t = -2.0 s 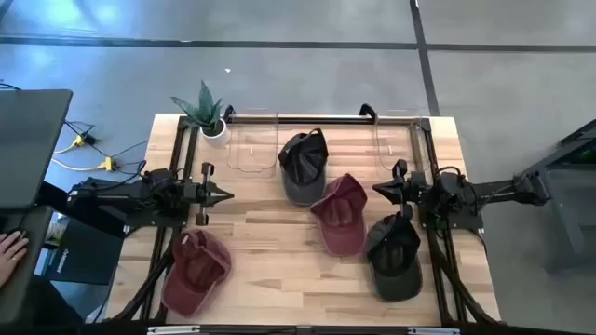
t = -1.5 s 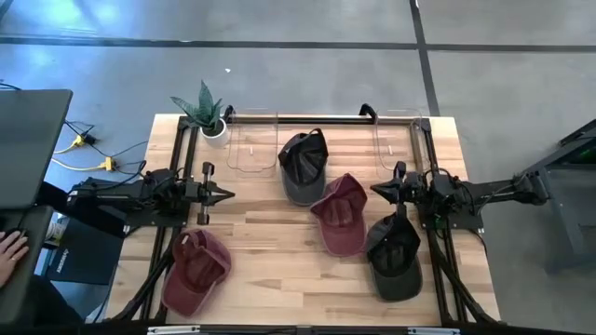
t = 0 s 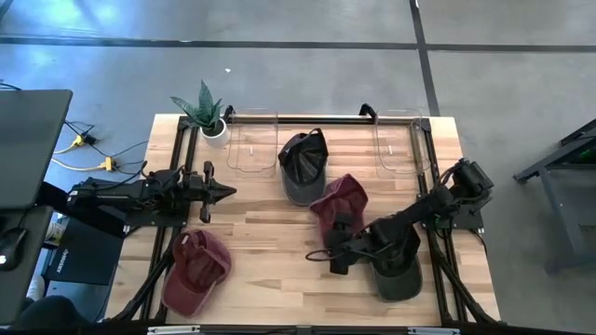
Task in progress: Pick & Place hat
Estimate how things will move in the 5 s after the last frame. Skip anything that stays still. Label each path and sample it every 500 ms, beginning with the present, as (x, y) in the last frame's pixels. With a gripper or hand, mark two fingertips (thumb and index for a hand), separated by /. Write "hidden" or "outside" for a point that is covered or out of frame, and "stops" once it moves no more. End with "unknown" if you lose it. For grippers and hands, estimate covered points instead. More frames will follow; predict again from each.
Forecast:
maroon baseball cap: (341, 214) (350, 185) (349, 181) (334, 188) (307, 190) (274, 207) (270, 199) (273, 201) (287, 201) (304, 191) (309, 182)
dark gray baseball cap: (304, 167) (304, 154) (303, 157) (299, 171) (298, 183) stops
robot's left gripper: (236, 191)/(236, 191) (235, 186)/(235, 186) (234, 185)/(234, 185) (231, 183)/(231, 183) (240, 180)/(240, 180) (264, 195)/(264, 195) (277, 187)/(275, 198) (294, 202)/(289, 215) (296, 211)/(296, 212) (287, 209)/(287, 209) (294, 199)/(294, 199)
robot's right gripper: (322, 250)/(325, 233) (342, 219)/(347, 208) (348, 210)/(348, 209) (356, 212)/(356, 211) (357, 200)/(357, 200) (318, 207)/(318, 206) (317, 208)/(317, 207) (316, 211)/(315, 210) (320, 207)/(316, 202) (348, 182)/(349, 177) (338, 183)/(338, 175)

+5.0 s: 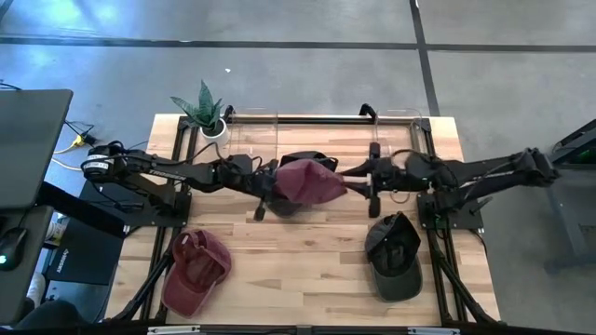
maroon baseball cap: (309, 182) (307, 183) (306, 191) (309, 210) (308, 205) (304, 205) (303, 202) (302, 201) (303, 201) (306, 205) (304, 200)
robot's left gripper: (294, 199)/(294, 199) (295, 197)/(295, 197) (294, 202)/(294, 202) (293, 213)/(293, 213) (295, 196)/(295, 196) (294, 194)/(294, 194) (293, 192)/(293, 192) (291, 187)/(291, 188) (291, 186)/(291, 186) (294, 192)/(294, 192) (294, 191)/(294, 191)
robot's right gripper: (338, 183)/(338, 175) (318, 185)/(320, 168) (316, 212)/(315, 210) (321, 232)/(317, 223) (311, 209)/(311, 202) (309, 218)/(309, 217) (328, 199)/(328, 198) (302, 212)/(302, 211) (298, 213)/(298, 213) (295, 210)/(295, 210) (321, 193)/(321, 192)

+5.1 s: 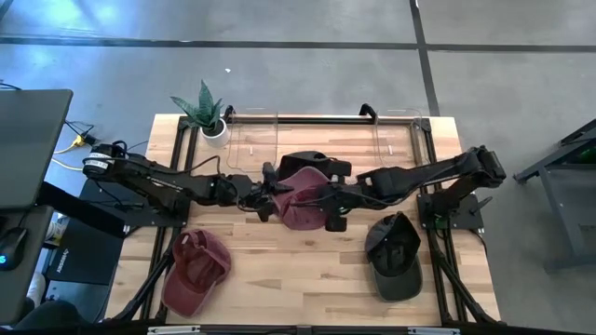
maroon baseball cap: (304, 199) (309, 198) (309, 195) (303, 191) (282, 155) (257, 117) (255, 122) (253, 127) stops
hand on the right: outside outside outside outside outside (293, 332)/(284, 324) (288, 323)/(277, 310) (283, 314)/(270, 296) (291, 310)/(281, 288) outside outside
robot's left gripper: (293, 191)/(293, 191) (294, 193)/(294, 193) (295, 188)/(295, 188) (274, 184)/(271, 196) (248, 177)/(249, 192) (240, 174)/(244, 186) (237, 170)/(241, 183) (236, 168)/(241, 181) (234, 168)/(239, 180) (247, 170)/(252, 183) (280, 189)/(282, 202)
robot's right gripper: (319, 197)/(320, 195) (338, 228)/(333, 213) (322, 220)/(320, 215) (310, 197)/(309, 196) (292, 141)/(292, 140) (259, 105)/(259, 104) (256, 117)/(256, 116) (255, 112)/(254, 106) (265, 94)/(266, 83) (306, 144)/(305, 137) (336, 195)/(336, 194)

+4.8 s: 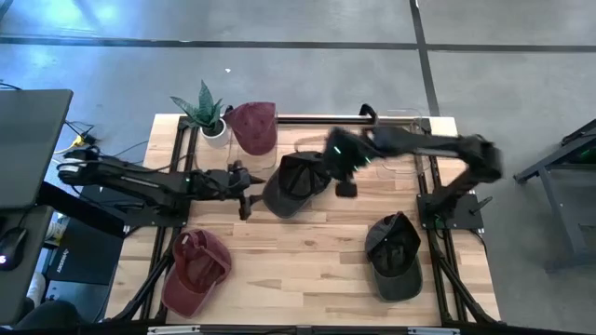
dark gray baseball cap: (299, 182) (299, 182) (301, 181) (322, 186) (342, 189) (336, 193) (337, 185) (338, 183) (338, 182) (335, 203) (334, 217)
robot's left gripper: (267, 183)/(269, 196) (293, 196)/(294, 209) (303, 198)/(304, 209) (302, 193)/(302, 194) (312, 198)/(312, 198) (294, 210)/(294, 210) (298, 204)/(298, 204) (299, 202)/(299, 202) (300, 201)/(300, 201) (297, 209)/(297, 209) (293, 218)/(293, 218)
robot's right gripper: (330, 177)/(330, 173) (336, 215)/(336, 215) (342, 225)/(342, 225) (347, 236)/(347, 235) (370, 255)/(370, 255) (370, 235)/(368, 230) (338, 216)/(340, 194) (350, 208)/(354, 191) (356, 200)/(358, 188) (352, 204)/(352, 202) (347, 253)/(345, 251)

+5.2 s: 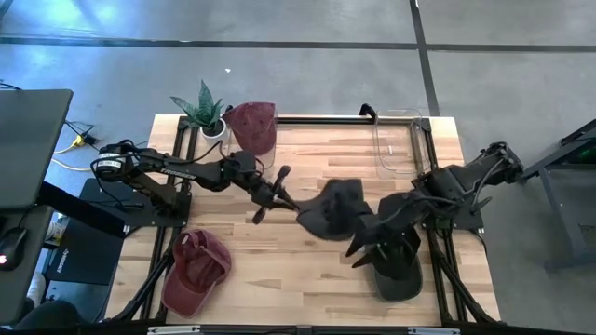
dark gray baseball cap: (335, 210) (334, 195) (330, 203) (329, 202) (326, 200) (325, 198) (328, 204) (329, 212) (332, 210) (332, 211) (349, 177)
robot's left gripper: (299, 209)/(299, 209) (305, 204)/(305, 204) (303, 212)/(303, 212) (303, 214)/(303, 214) (303, 205)/(303, 205) (303, 208)/(303, 208) (301, 219)/(301, 219) (301, 221)/(301, 221) (302, 220)/(302, 220) (303, 219)/(303, 219) (302, 215)/(298, 224)
robot's right gripper: (354, 266)/(348, 257) (342, 196)/(343, 189) (355, 199)/(355, 197) (350, 180)/(350, 180) (329, 199)/(329, 199) (325, 211)/(325, 210) (348, 188)/(349, 186) (351, 223)/(350, 207) (358, 237)/(351, 224) (354, 230)/(354, 229) (354, 239)/(354, 237)

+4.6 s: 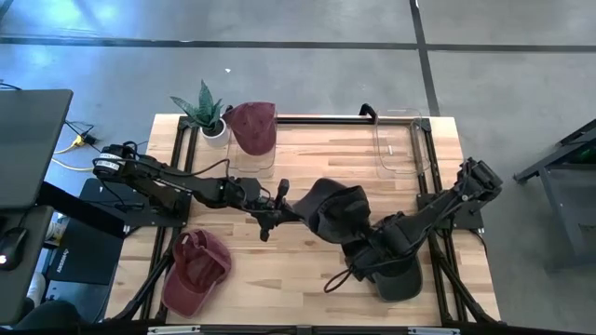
dark gray baseball cap: (332, 211) (353, 168) (373, 125) (393, 113) (398, 123) stops
robot's left gripper: (303, 219)/(303, 219) (302, 210)/(297, 221) (300, 200)/(297, 212) (300, 200)/(296, 212) (298, 201)/(294, 213) (298, 201)/(294, 213) (298, 200)/(294, 213) (285, 191)/(283, 204) (286, 192)/(285, 204) (287, 197)/(286, 210) (284, 198)/(283, 210)
robot's right gripper: (354, 231)/(354, 229) (358, 230)/(358, 228) (388, 132)/(388, 131) (411, 110)/(411, 109) (407, 115)/(407, 113) (408, 117)/(410, 112) (403, 111)/(414, 101) (361, 172)/(365, 163) (361, 251)/(361, 249) (345, 256)/(344, 248) (366, 260)/(370, 247)

